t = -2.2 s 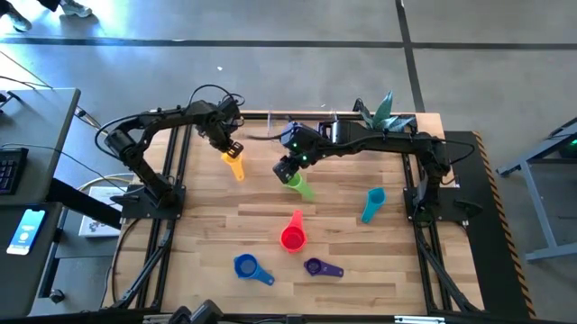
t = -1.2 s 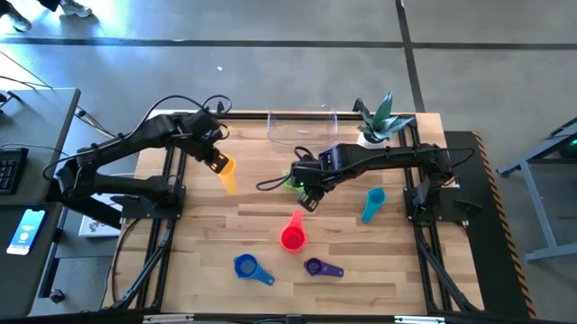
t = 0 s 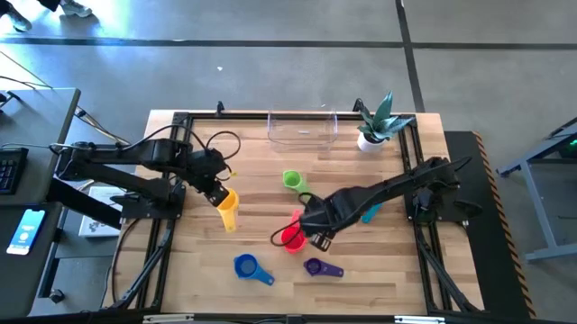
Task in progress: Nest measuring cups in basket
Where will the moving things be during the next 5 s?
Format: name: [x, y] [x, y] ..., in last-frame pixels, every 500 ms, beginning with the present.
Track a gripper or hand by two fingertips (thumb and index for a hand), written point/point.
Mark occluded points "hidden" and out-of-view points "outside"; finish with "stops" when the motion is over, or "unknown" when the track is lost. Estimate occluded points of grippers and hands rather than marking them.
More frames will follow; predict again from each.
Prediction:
yellow measuring cup: [228, 207] [228, 206] [226, 207] [226, 207] [226, 207] [227, 204] [230, 199] [236, 197] [243, 200] stops
red measuring cup: [293, 234] [293, 234] [293, 234] [292, 232] [290, 226] [286, 217] stops
robot's left gripper: [222, 194]/[222, 194] [222, 192]/[222, 192] [222, 192]/[222, 192] [222, 192]/[222, 192] [222, 192]/[222, 192] [222, 191]/[222, 191] [224, 184]/[224, 184] [226, 185]/[226, 185] [234, 189]/[234, 189] [233, 193]/[234, 193] [234, 192]/[238, 193]
robot's right gripper: [325, 227]/[329, 220] [316, 238]/[323, 234] [306, 254]/[313, 251] [300, 256]/[306, 252] [292, 247]/[298, 243] [282, 236]/[288, 234] [268, 238]/[275, 235] [279, 196]/[285, 191] [286, 161]/[292, 154] [291, 154]/[296, 147] [291, 154]/[296, 147]

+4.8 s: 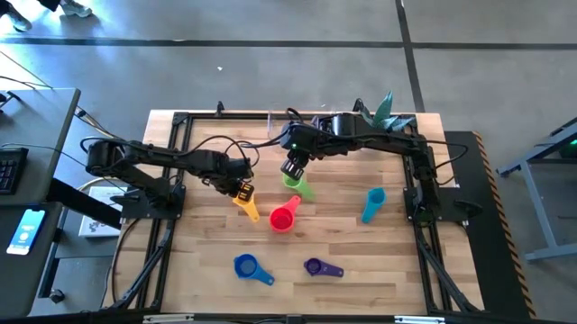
hand on the left: outside outside outside [487, 132]/[486, 140] [431, 56]/[434, 65] [404, 33]/[407, 40] outside outside outside outside outside
hand on the right: outside outside outside [550, 79]/[552, 72] [539, 117]/[544, 120] [510, 39]/[515, 45] outside outside outside outside outside
robot's left gripper: [235, 192]/[237, 193] [234, 195]/[238, 197] [229, 188]/[233, 190] [227, 181]/[229, 184] [222, 177]/[223, 179] [216, 168]/[217, 170] [214, 167]/[216, 169] [214, 167]/[216, 169] [214, 167]/[216, 169] [214, 171]/[215, 174] [209, 174]/[209, 177]
robot's right gripper: [291, 154]/[296, 147] [291, 153]/[296, 147] [288, 154]/[295, 149] [270, 158]/[277, 152] [257, 172]/[265, 165] [251, 187]/[258, 181] [245, 190]/[252, 184] [246, 193]/[253, 186] [249, 195]/[253, 192] [251, 196]/[251, 196] [249, 189]/[250, 189]

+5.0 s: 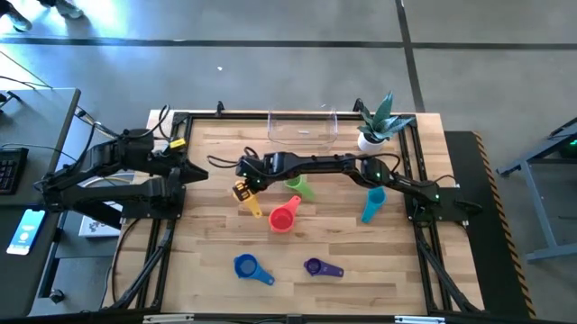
yellow measuring cup: [246, 196] [248, 186] [259, 194] [270, 201] [280, 208] [284, 212] stops
robot's left gripper: [209, 174]/[209, 177] [202, 175]/[202, 178] [203, 169]/[203, 172] [202, 157]/[203, 158] stops
robot's right gripper: [249, 189]/[250, 189] [250, 177]/[250, 177] [261, 174]/[261, 174] [262, 194]/[261, 193] [266, 209]/[266, 209] [273, 216]/[272, 215] [274, 214]/[273, 214] [274, 214]/[272, 213] [273, 212]/[271, 209] [271, 208]/[270, 204] [269, 209]/[269, 206]

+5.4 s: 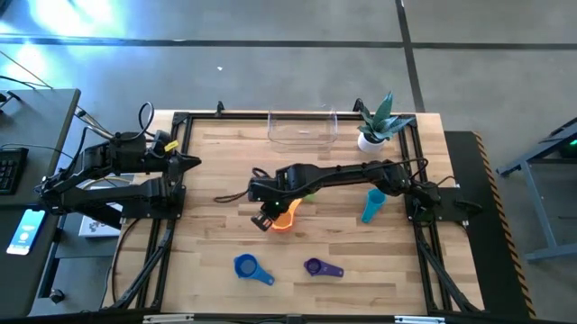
robot's right gripper: [268, 214]/[271, 212] [272, 222]/[275, 220] [273, 223]/[276, 221] [267, 229]/[270, 228] [267, 231]/[270, 229] [265, 208]/[269, 206] [265, 214]/[271, 211] [269, 221]/[275, 218] stops

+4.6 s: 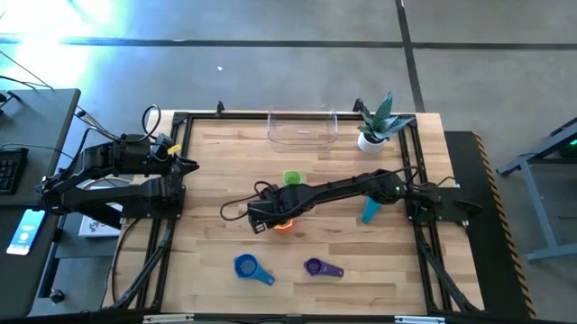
yellow measuring cup: [284, 214] [284, 214] [284, 214] [284, 214] [284, 213] [282, 210] [276, 204] [263, 197] [256, 196] [251, 199] [251, 201]
robot's right gripper: [270, 219]/[276, 216] [270, 219]/[276, 217] [270, 222]/[276, 219] [272, 222]/[274, 221] [273, 221]/[273, 221] [274, 218]/[274, 218] [268, 214]/[268, 214] [254, 197]/[254, 197] [256, 194]/[256, 194] [254, 204]/[254, 204] [242, 220]/[243, 220]

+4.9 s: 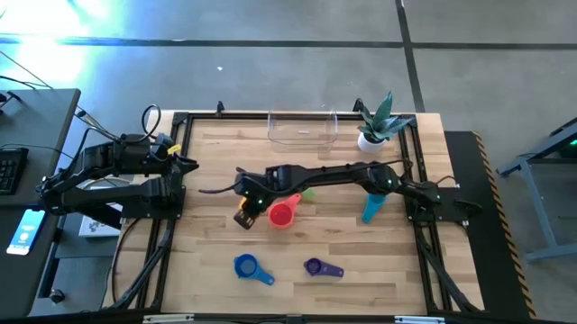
dark blue measuring cup: [252, 269] [252, 269] [252, 269] [252, 269] [255, 268] [257, 253] [279, 216] [287, 202] [283, 210] stops
robot's right gripper: [244, 215]/[244, 215] [243, 246]/[246, 241] [248, 255]/[253, 249] [252, 262]/[256, 256] [255, 260]/[255, 260] [256, 243]/[256, 243] [274, 210]/[274, 210] [279, 200]/[279, 200] [275, 205]/[275, 205] stops

